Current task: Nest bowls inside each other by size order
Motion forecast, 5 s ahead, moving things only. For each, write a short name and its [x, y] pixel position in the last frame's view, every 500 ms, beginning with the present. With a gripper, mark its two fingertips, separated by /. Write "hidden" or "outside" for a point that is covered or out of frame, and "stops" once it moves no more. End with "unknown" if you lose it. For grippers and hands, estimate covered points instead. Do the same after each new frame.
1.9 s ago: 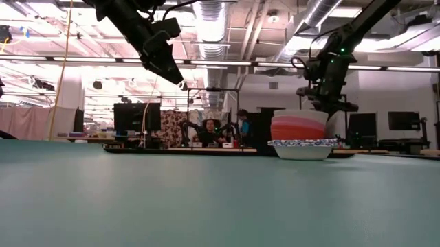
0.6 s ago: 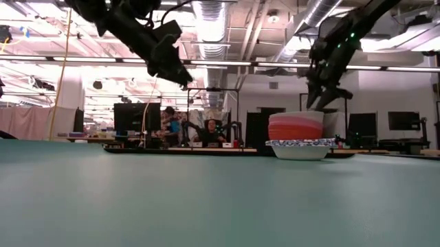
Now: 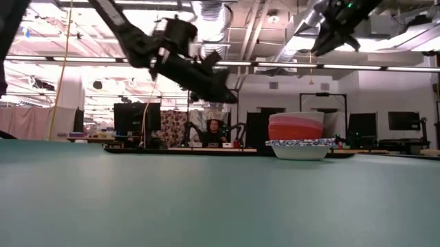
robot's left gripper: [234, 99]/[236, 98] [261, 115]/[261, 115] [273, 121]/[273, 121] [275, 115]/[275, 115] [265, 95]/[265, 95] [269, 89]/[269, 89] [249, 33]/[249, 33] outside outside outside [145, 8]/[145, 8]
robot's right gripper: [309, 55]/[314, 59] [321, 40]/[324, 42] [320, 36]/[322, 38] [321, 70]/[324, 71] [318, 106]/[319, 106] [318, 112]/[318, 112] [313, 67]/[313, 67] [338, 2]/[338, 3] [348, 9]/[348, 9] [338, 12]/[338, 13] outside

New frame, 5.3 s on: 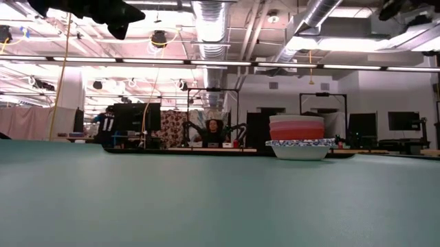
robot's left gripper: [144, 14]/[144, 14] [141, 43]/[141, 43] [130, 60]/[130, 60] [127, 82]/[127, 82] [126, 87]/[126, 87] [120, 77]/[120, 77] [108, 68]/[108, 68] [104, 63]/[104, 63] stops
robot's right gripper: outside outside [355, 23]/[354, 23] [354, 29]/[353, 29] [348, 46]/[348, 46] [347, 62]/[346, 63] [347, 63]/[346, 63] stops

